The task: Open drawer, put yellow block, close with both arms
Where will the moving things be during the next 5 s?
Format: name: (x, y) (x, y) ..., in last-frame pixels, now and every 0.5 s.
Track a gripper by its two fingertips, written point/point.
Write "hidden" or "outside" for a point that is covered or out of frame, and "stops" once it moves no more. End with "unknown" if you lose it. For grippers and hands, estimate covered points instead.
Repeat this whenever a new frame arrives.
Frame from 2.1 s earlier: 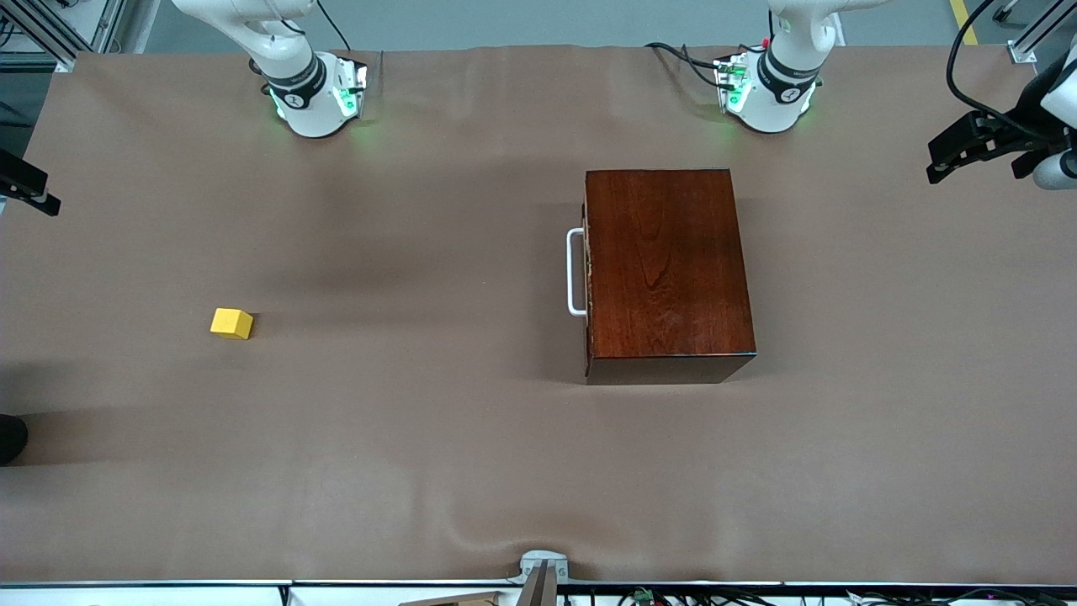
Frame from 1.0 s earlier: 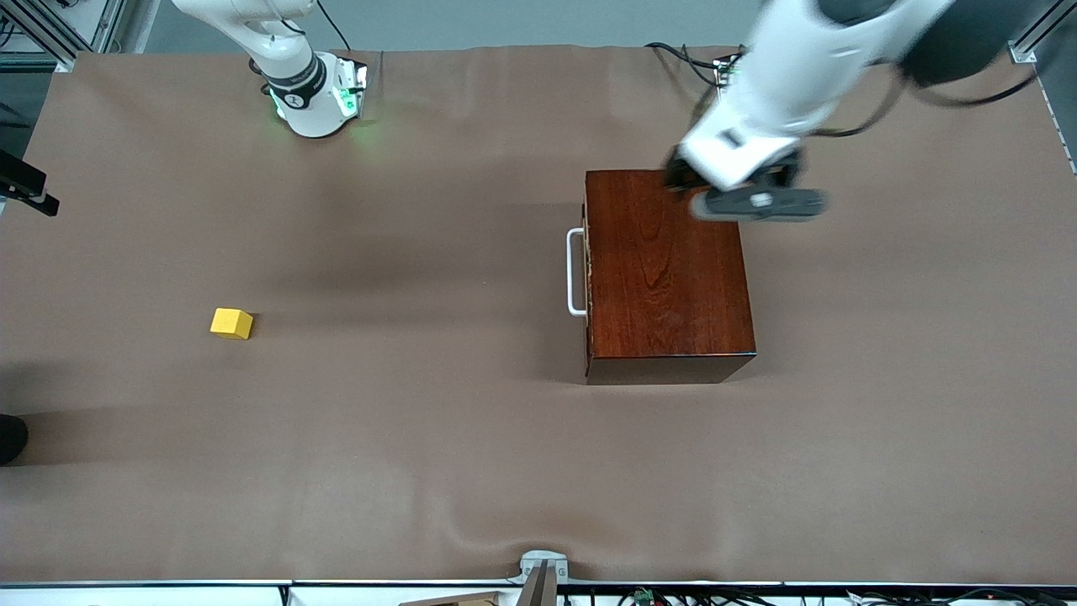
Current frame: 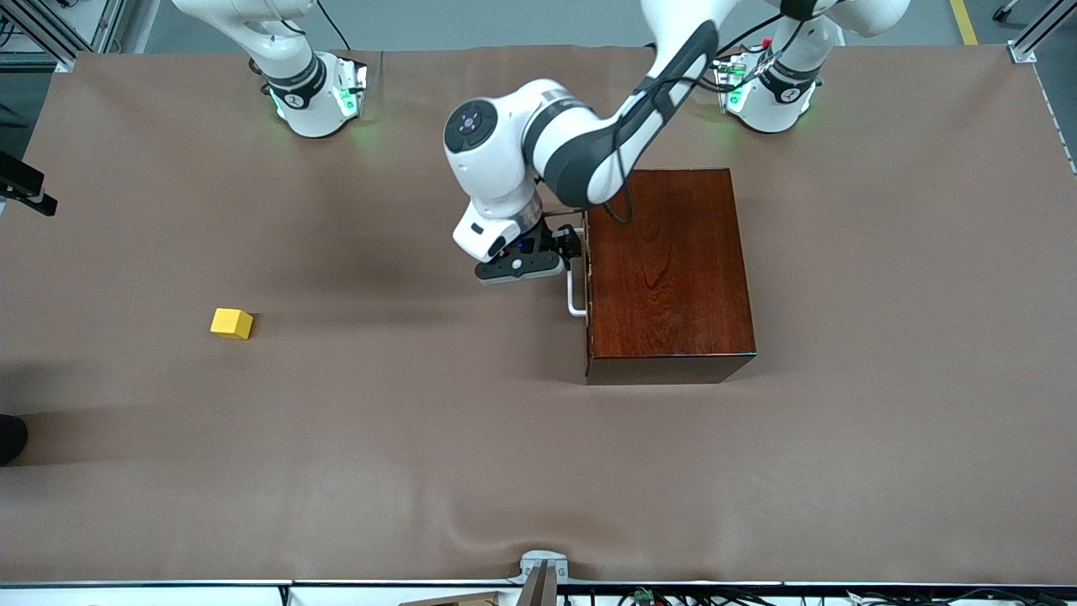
wooden drawer with white handle: (651, 274) (651, 274) (651, 274) (648, 274) (636, 274) (625, 274) (619, 274) (615, 274) (612, 274) stops
robot's left gripper: (517, 274)/(566, 266) (531, 278)/(577, 270) (530, 277)/(575, 269) (521, 276)/(566, 269) (508, 278)/(553, 269) (498, 279)/(543, 270) (491, 279)/(536, 270) (483, 279)/(529, 270) stops

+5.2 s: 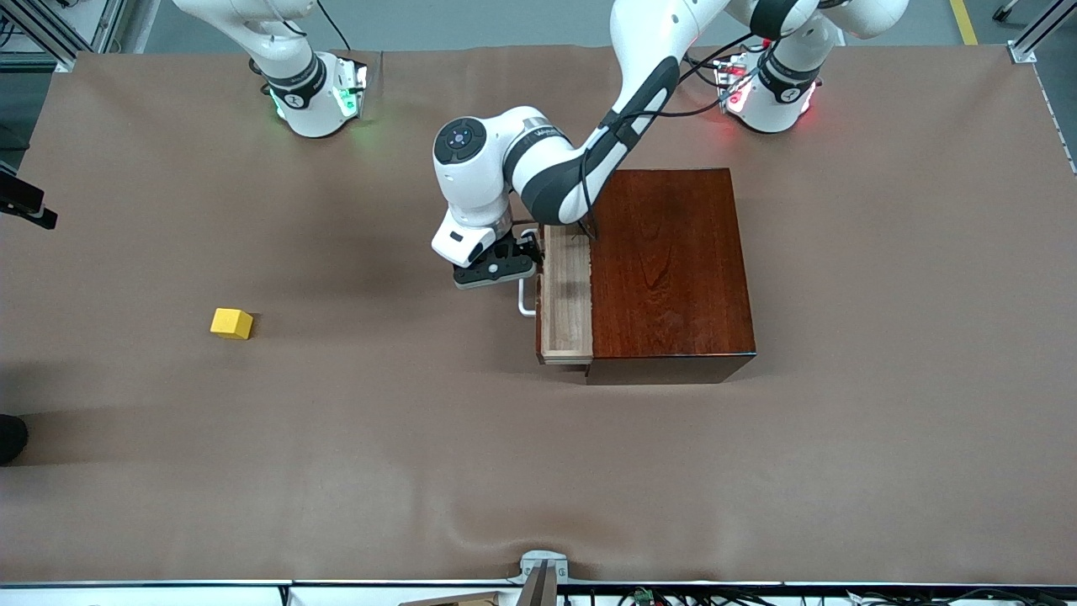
robot's left gripper: (478, 281)/(524, 272) (459, 279)/(506, 271) (457, 276)/(504, 268) (454, 263)/(502, 255) (526, 227)/(586, 207) (705, 265)/(770, 234) (839, 290)/(911, 267) (925, 256)/(1005, 247) (965, 210)/(1046, 212) stops
robot's right gripper: outside/(52, 222) outside/(55, 225) outside/(56, 227) (7, 266)/(75, 266) (63, 295)/(121, 296) (107, 313)/(158, 314) (153, 319)/(199, 321) (179, 320)/(223, 323) (203, 324)/(245, 327) (205, 325)/(246, 328) (220, 323)/(245, 324)

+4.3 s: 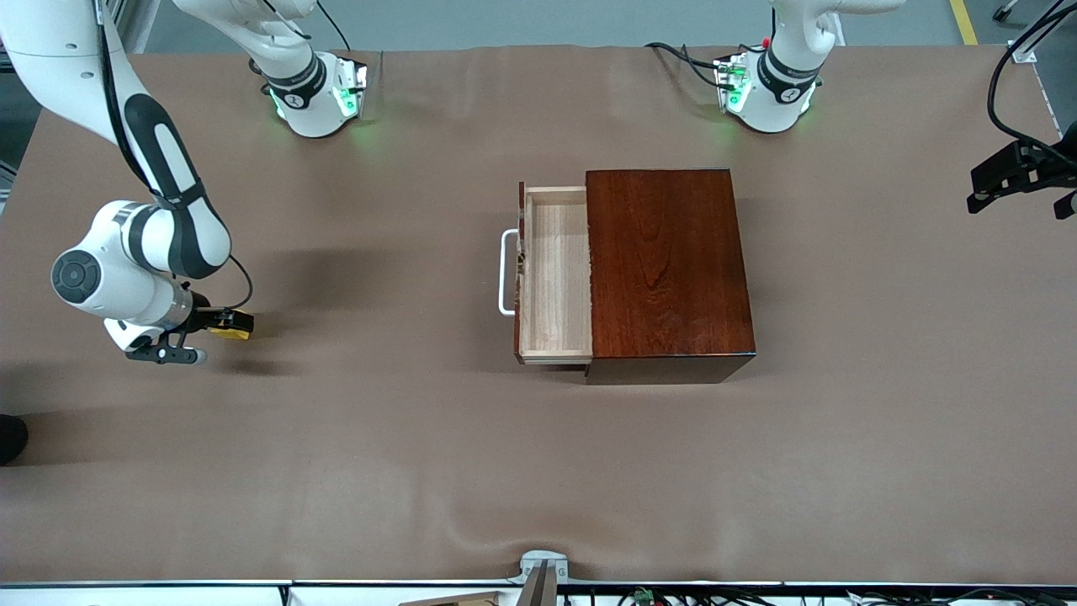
yellow block: (232, 323) (227, 320) (222, 318) (217, 316) (263, 313) (339, 304) (408, 282) (468, 267) (507, 258) (540, 250) (548, 252)
robot's right gripper: (204, 324)/(246, 327) (214, 325)/(245, 327) (213, 321)/(238, 322) (198, 318)/(224, 321) (243, 313)/(269, 325) (325, 298)/(347, 320) (398, 273)/(415, 299) (459, 261)/(470, 289) (506, 244)/(515, 273) (536, 240)/(543, 268) (538, 243)/(545, 270)

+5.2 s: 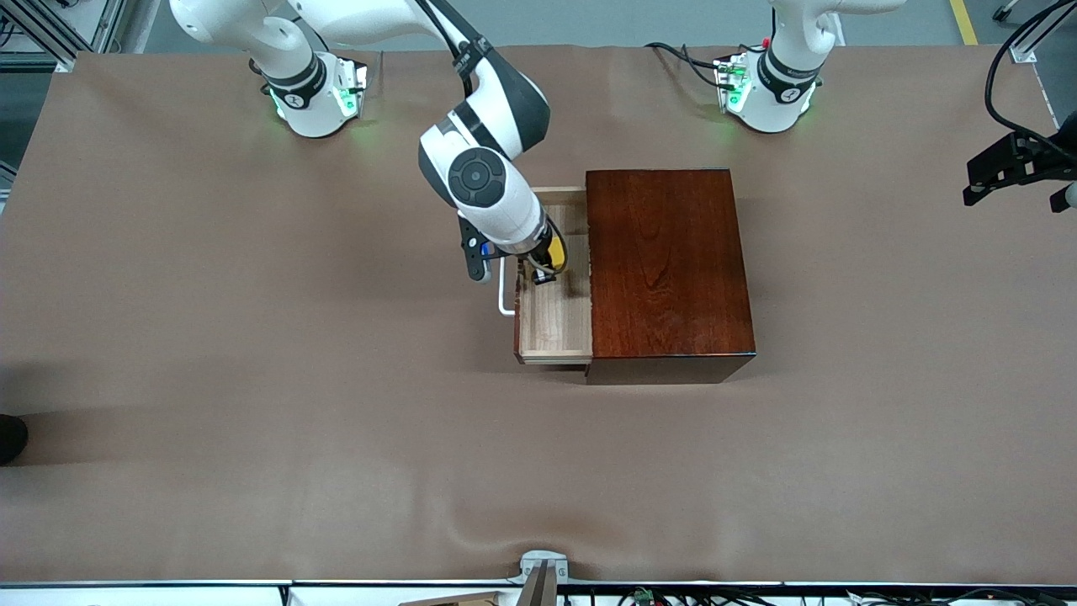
robot's left gripper: (969, 200)/(1051, 205) (969, 199)/(1051, 205) (968, 199)/(1050, 204) (967, 198)/(1049, 204) (956, 198)/(1037, 205) (922, 197)/(1002, 204) (825, 195)/(900, 199) (628, 226)/(691, 215) (499, 246)/(549, 223) (434, 272)/(475, 245) (438, 295)/(469, 265)
robot's right gripper: (544, 245)/(550, 272) (550, 245)/(556, 271) (546, 238)/(557, 282) (528, 231)/(540, 281) (454, 243)/(481, 292) (364, 255)/(390, 307) (250, 262)/(282, 312) (138, 254)/(186, 291) (39, 233)/(102, 252) outside/(61, 220) outside/(73, 202)

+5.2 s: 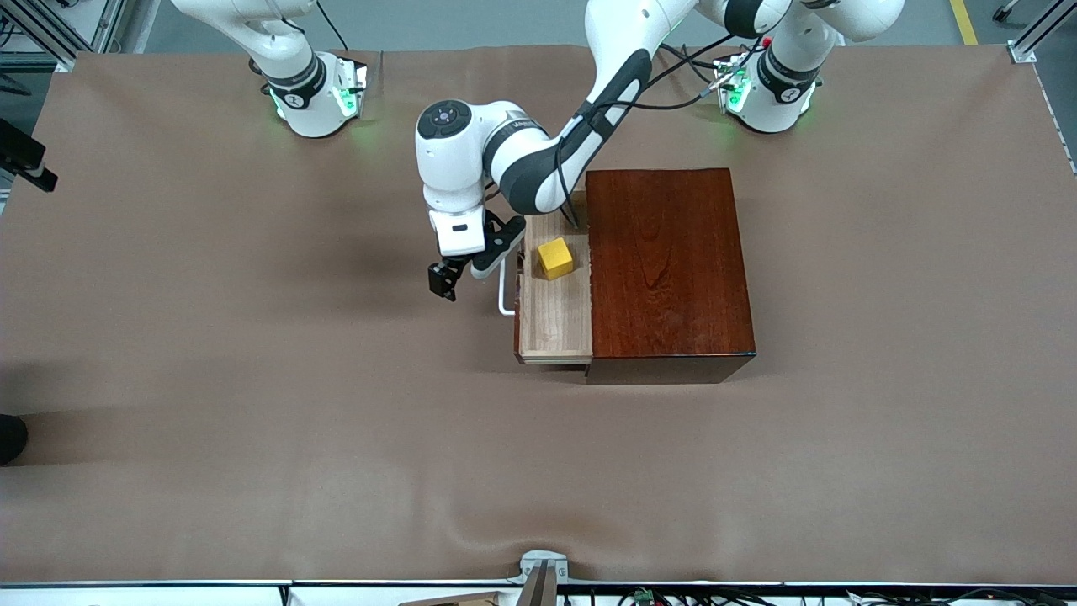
wooden drawer with white handle: (584, 274) (593, 274) (611, 274) (641, 274) (651, 274) stops
robot's left gripper: (450, 298)/(479, 266) (473, 302)/(499, 268) (495, 305)/(519, 267) (532, 306)/(551, 265) (544, 307)/(561, 265) (519, 309)/(540, 267) (545, 291)/(582, 247) (702, 319)/(747, 274) (815, 296)/(875, 266) (913, 211)/(986, 205) (910, 198)/(985, 194)
robot's right gripper: outside/(53, 186) outside/(68, 180) outside/(72, 179) stops

